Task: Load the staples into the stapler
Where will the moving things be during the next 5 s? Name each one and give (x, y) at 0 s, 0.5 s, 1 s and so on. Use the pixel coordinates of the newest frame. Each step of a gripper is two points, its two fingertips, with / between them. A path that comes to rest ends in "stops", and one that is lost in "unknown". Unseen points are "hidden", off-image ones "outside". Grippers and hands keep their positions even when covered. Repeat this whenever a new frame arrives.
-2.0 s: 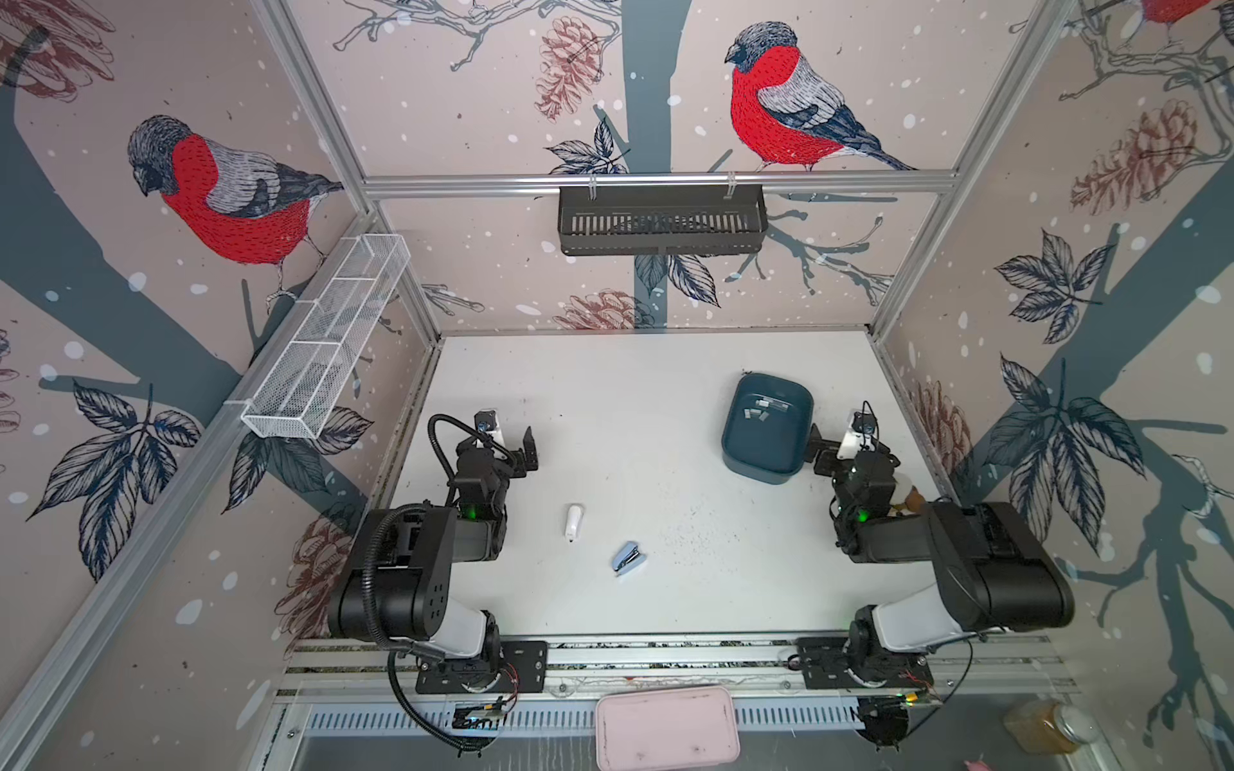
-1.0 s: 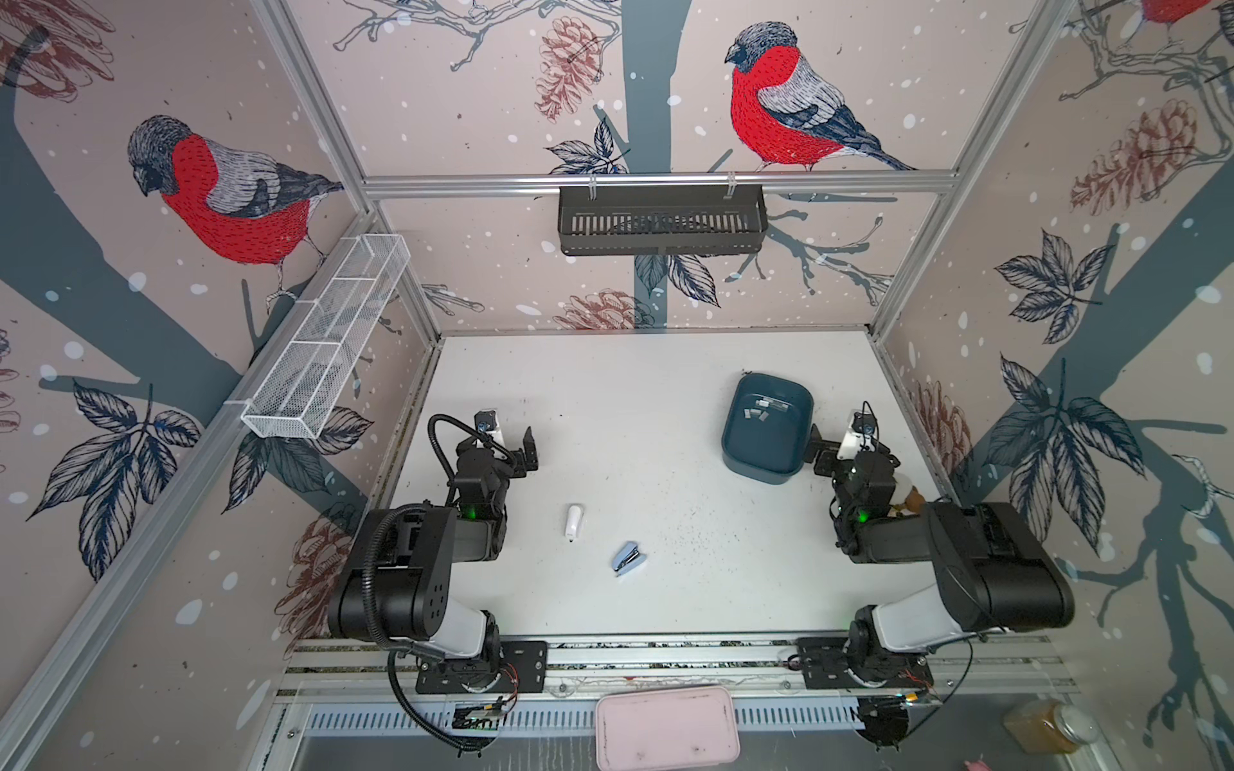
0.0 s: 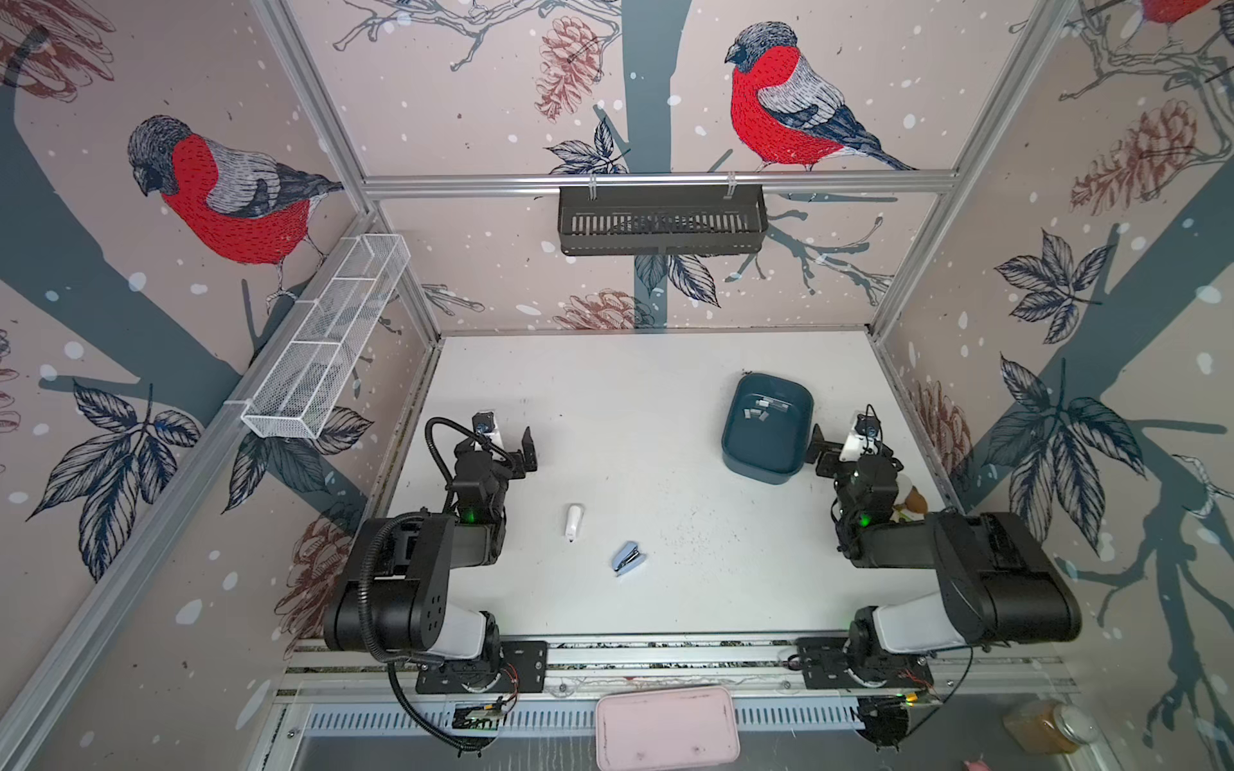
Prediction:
robot's left gripper: (480, 433)/(527, 430) (485, 418)/(532, 417) (509, 410)/(557, 409) (561, 426)/(608, 434) (596, 486)/(636, 499) (601, 538)/(638, 545) (603, 569)/(642, 577) (620, 581)/(655, 590) (636, 576)/(671, 584) (657, 562)/(689, 573) (621, 559)/(652, 568)
robot's right gripper: (816, 427)/(865, 435) (816, 416)/(868, 425) (804, 409)/(856, 419) (754, 437)/(802, 439) (738, 485)/(780, 479) (719, 514)/(759, 502) (721, 512)/(763, 502) (725, 508)/(769, 500) (726, 508)/(770, 501) (728, 504)/(770, 500) (713, 498)/(746, 498)

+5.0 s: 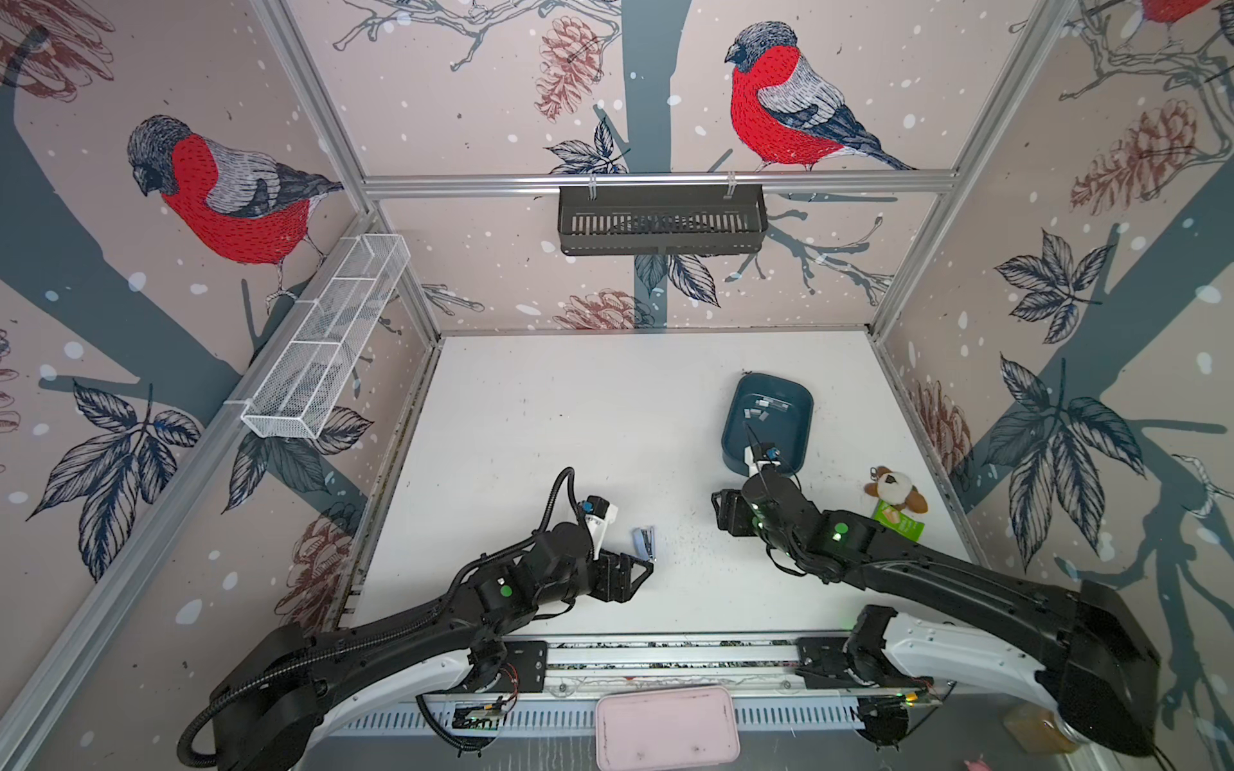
small blue stapler: (644, 544) (644, 544) (644, 544) (644, 544) (644, 544) (645, 544) (650, 544) (664, 529) stops
robot's left gripper: (621, 559)/(652, 568) (603, 543)/(637, 550) (606, 540)/(640, 554) (612, 544)/(645, 557) (610, 543)/(642, 556) (606, 544)/(639, 557) (607, 547)/(639, 558) (634, 533)/(655, 536) (650, 521)/(665, 521) stops
robot's right gripper: (713, 497)/(746, 498) (691, 499)/(719, 500) (684, 496)/(703, 496) (669, 502)/(682, 502) (651, 518)/(663, 516) (647, 526)/(656, 525) (653, 524)/(656, 524) (669, 512)/(672, 511) stops

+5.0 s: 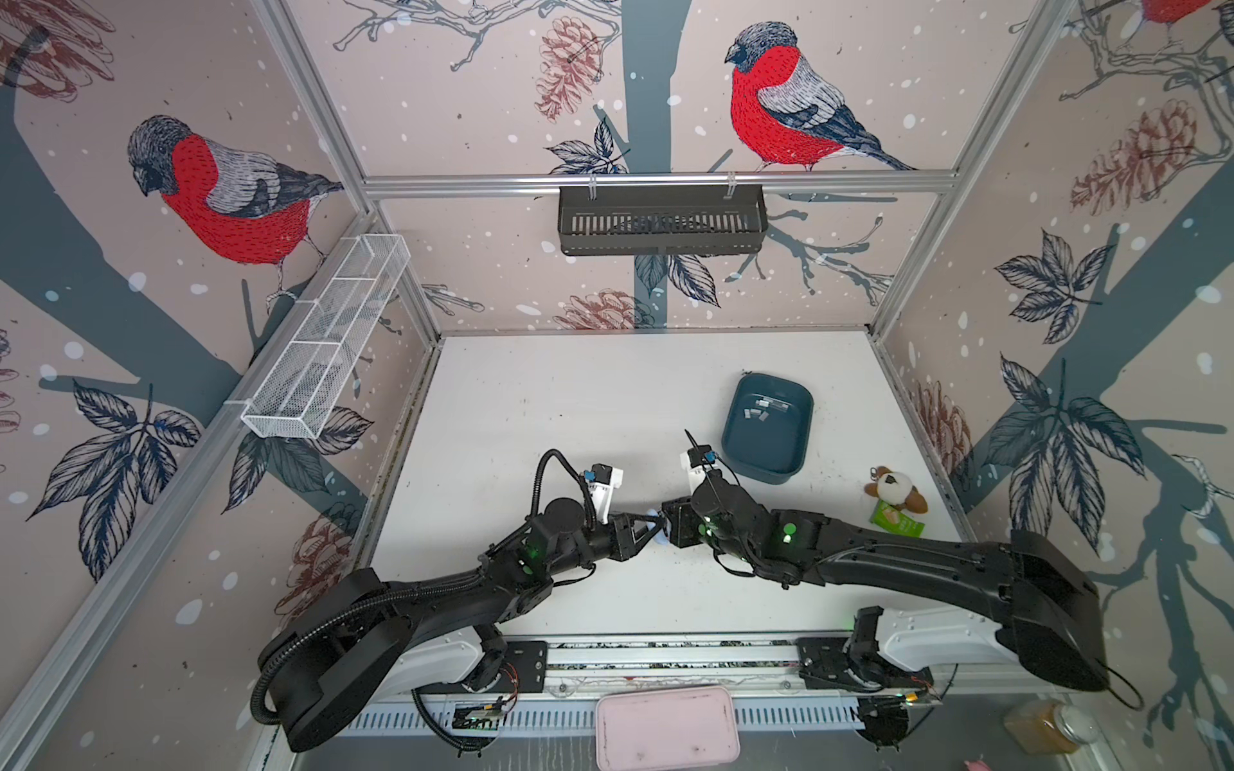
robot's left gripper: (656, 522)/(663, 523) (653, 520)/(660, 521) (655, 522)/(663, 525) (658, 520)/(665, 523) (657, 521)/(665, 524) (657, 522)/(665, 525) (655, 521)/(663, 523) (656, 515)/(663, 518) (652, 508)/(659, 511) (664, 506)/(669, 511) (673, 504)/(676, 510)
robot's right gripper: (663, 506)/(665, 506) (667, 503)/(669, 503) (674, 499)/(685, 500) (660, 504)/(675, 504) (665, 507)/(678, 507) (665, 508)/(682, 508) (675, 513)/(693, 513) (686, 529)/(705, 529) (698, 510)/(717, 509) (705, 500)/(724, 494) (695, 502)/(711, 490)

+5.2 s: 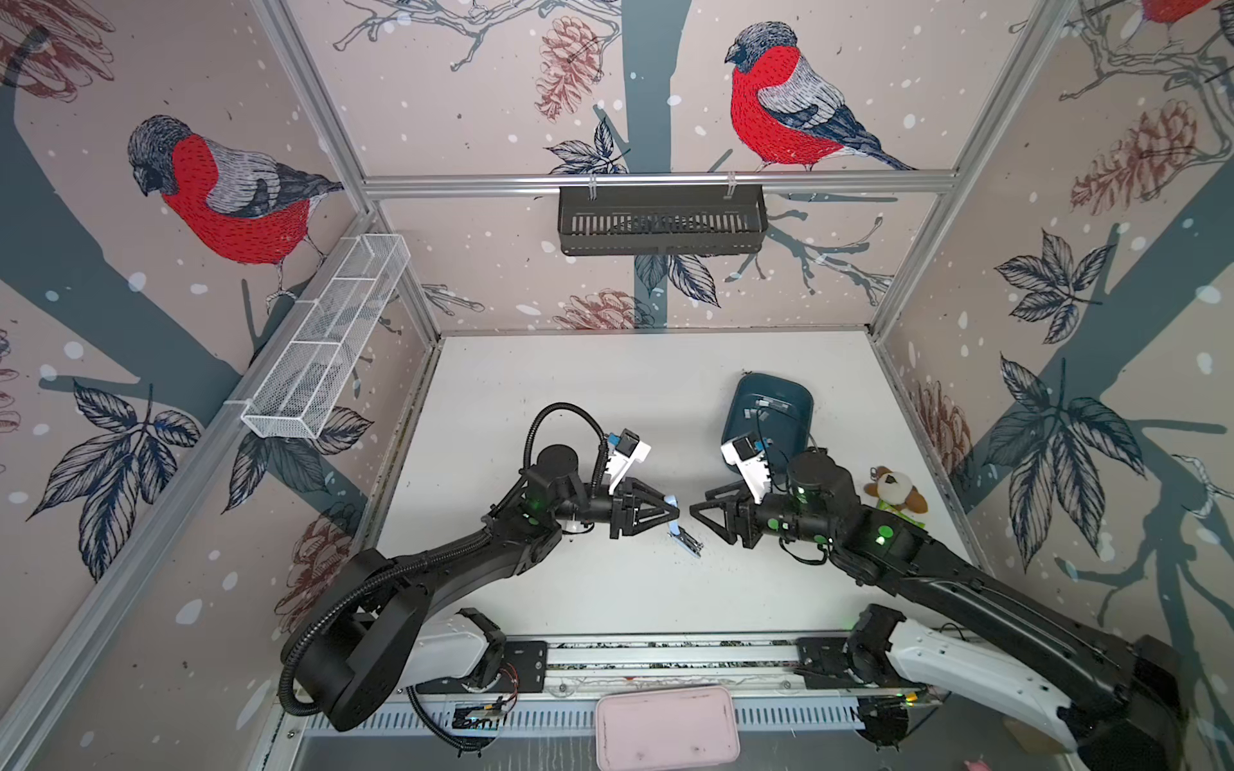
small blue stapler: (681, 528) (681, 529) (682, 530) (683, 531) (685, 529) (693, 520) (706, 508) (695, 497) stops
robot's left gripper: (676, 506)/(678, 513) (681, 507)/(681, 514) (680, 507)/(680, 515) (680, 509)/(679, 517) (680, 507)/(679, 518) (659, 473)/(678, 495) (603, 467)/(639, 480) (571, 468)/(614, 481) stops
robot's right gripper: (691, 510)/(704, 497) (681, 536)/(688, 519) (677, 536)/(679, 522) (672, 537)/(673, 526) (671, 535)/(672, 527) (682, 523)/(686, 517) (692, 506)/(700, 501) (682, 492)/(692, 487) (672, 496)/(681, 491) (682, 510)/(691, 505) (682, 507)/(692, 503)

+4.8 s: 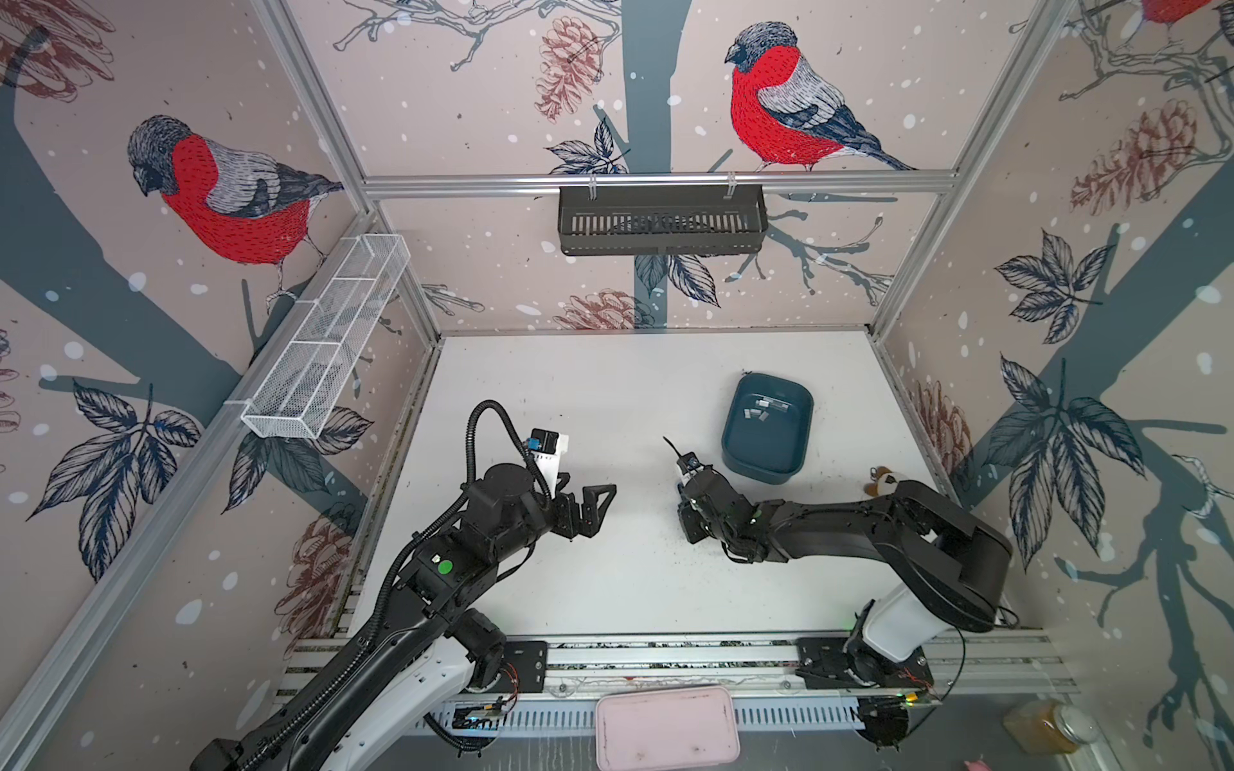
robot's left gripper: (570, 476)/(614, 488) (571, 477)/(615, 489) (570, 475)/(613, 487) (572, 477)/(615, 488) (552, 494)/(598, 491) (534, 521)/(580, 509) (535, 526)/(578, 515) (556, 516)/(591, 512) (566, 513)/(592, 512) (566, 514)/(585, 513) (568, 513)/(581, 513)
robot's right gripper: (681, 508)/(690, 503) (680, 509)/(698, 500) (679, 509)/(708, 495) (689, 500)/(719, 487) (673, 518)/(707, 495) (665, 537)/(695, 502) (665, 537)/(694, 502) (667, 532)/(697, 499) (667, 528)/(699, 498) (671, 522)/(703, 494) (675, 520)/(706, 493)

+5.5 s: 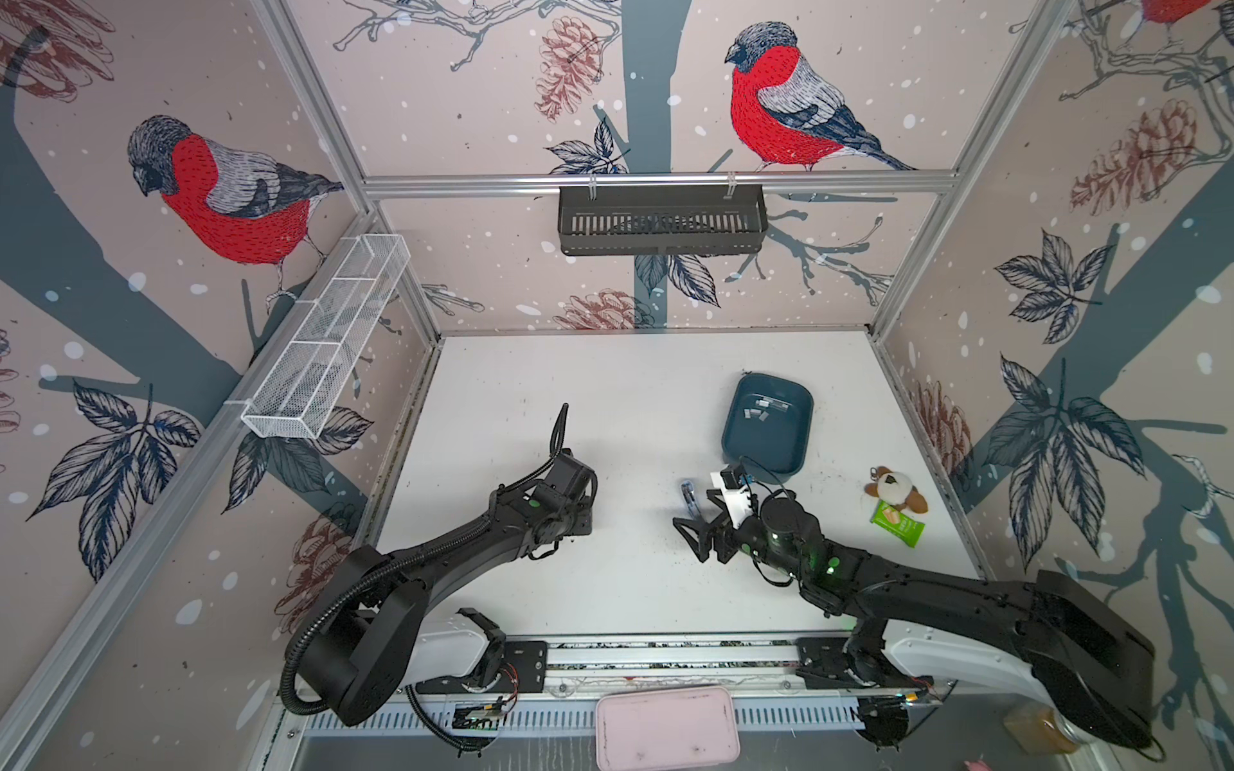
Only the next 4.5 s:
small white stapler: hidden hidden (615, 528) (639, 527) (652, 522) stops
robot's left gripper: (566, 513)/(583, 513) (574, 512)/(587, 513) (611, 516)/(622, 519) (638, 511)/(647, 516) (651, 511)/(659, 517) stops
robot's right gripper: (675, 521)/(706, 494) (676, 518)/(707, 492) (682, 507)/(714, 487) (688, 501)/(723, 489) (685, 494)/(721, 485) (672, 500)/(707, 489) (668, 507)/(703, 495) stops

